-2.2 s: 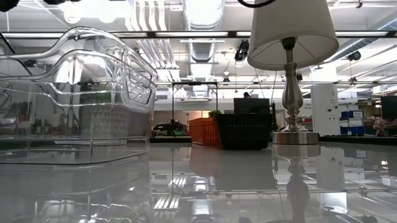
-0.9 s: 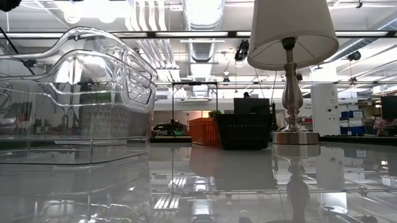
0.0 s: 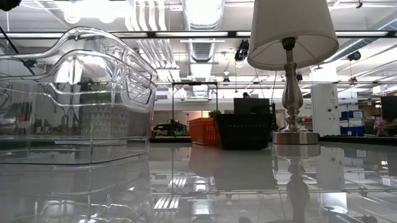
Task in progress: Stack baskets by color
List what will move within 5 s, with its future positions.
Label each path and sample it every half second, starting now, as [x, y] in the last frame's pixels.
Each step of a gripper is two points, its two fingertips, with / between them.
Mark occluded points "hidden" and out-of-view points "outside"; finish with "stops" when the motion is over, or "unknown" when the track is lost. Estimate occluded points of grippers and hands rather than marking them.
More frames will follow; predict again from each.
clear plastic basket: hidden hidden [390, 90] [369, 76] [310, 32] [234, 26] [195, 26] [155, 25] [121, 27] [108, 31] [104, 33]

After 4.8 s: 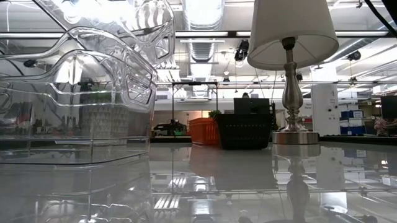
clear plastic basket: [104, 32] [103, 34] [101, 36] [101, 37] [102, 37] [103, 37] [104, 36] [104, 37] [105, 38] [106, 39] [109, 39]
clear plastic basket: [74, 90] [75, 90] [76, 90] [77, 90] [78, 90] [78, 90] [78, 90] [78, 90] [80, 90] [82, 90] [84, 91]
clear plastic basket: [74, 111] [74, 111] [75, 111] [76, 111] [78, 111] [78, 111] [78, 111] [78, 111] [79, 112] [82, 112] [84, 112]

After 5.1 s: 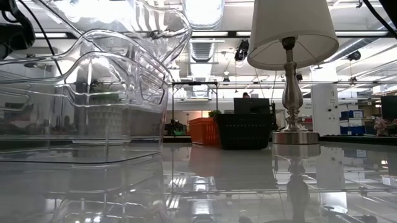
clear plastic basket: [110, 39] [102, 41] [93, 44] [88, 48] [88, 48] [88, 48] [88, 48] [88, 48] [89, 47] stops
clear plastic basket: [85, 91] [88, 92] [92, 92] stops
clear plastic basket: [84, 112] [88, 113] [91, 113] stops
left gripper: outside outside outside outside outside outside outside outside outside [97, 27]/[102, 26] [89, 25]/[94, 24]

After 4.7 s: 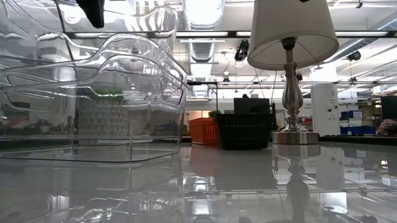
clear plastic basket: [90, 45] [91, 45] [93, 44] [94, 43] [93, 46] [93, 61] [93, 72] stops
left gripper: [97, 27]/[102, 26] [84, 24]/[88, 23] [70, 20]/[74, 19] [56, 17]/[61, 16] [58, 21]/[63, 20] [50, 19]/[66, 23] outside outside [112, 8]/[95, 25] [90, 22]/[73, 50] [90, 28]/[78, 59]
right gripper: outside outside outside outside outside outside outside outside [289, 16]/[306, 36] [317, 25]/[336, 45] [313, 45]/[332, 62]

